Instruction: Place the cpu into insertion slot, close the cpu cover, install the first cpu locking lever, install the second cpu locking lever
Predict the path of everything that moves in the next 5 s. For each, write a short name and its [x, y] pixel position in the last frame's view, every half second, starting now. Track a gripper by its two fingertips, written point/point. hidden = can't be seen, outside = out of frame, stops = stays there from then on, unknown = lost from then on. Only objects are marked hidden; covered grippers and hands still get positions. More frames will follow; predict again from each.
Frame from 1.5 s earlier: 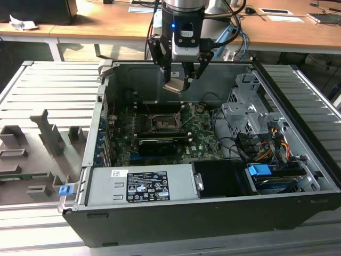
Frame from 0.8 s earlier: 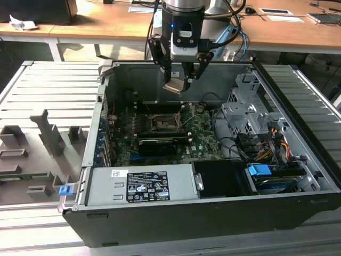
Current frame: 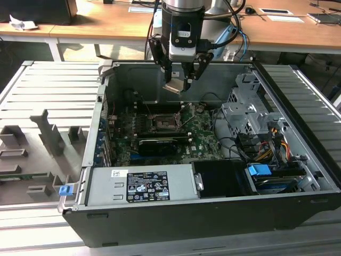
gripper: [185, 91]/[169, 84] [185, 91]/[169, 84] [185, 91]/[169, 84] [185, 92]/[170, 84] [185, 93]/[171, 84] [185, 94]/[172, 85] [185, 95]/[171, 86] [184, 96]/[171, 87] stops

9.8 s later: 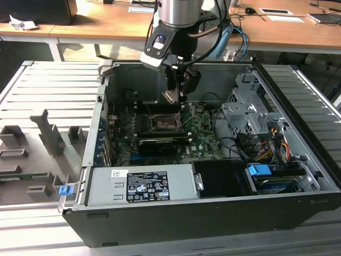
silver CPU chip: [175, 96] [175, 98] [175, 100] [175, 100] [175, 101] [175, 102] [175, 103] [174, 106] [172, 108] [169, 111] [165, 113]
gripper: [181, 103]/[172, 92] [180, 105]/[172, 95] [180, 107]/[172, 96] [180, 107]/[173, 96] [179, 109]/[174, 97] [178, 110]/[174, 99] [177, 111]/[175, 99] [177, 114]/[175, 102] [174, 116]/[172, 104] [169, 119]/[167, 107] [166, 121]/[164, 110]

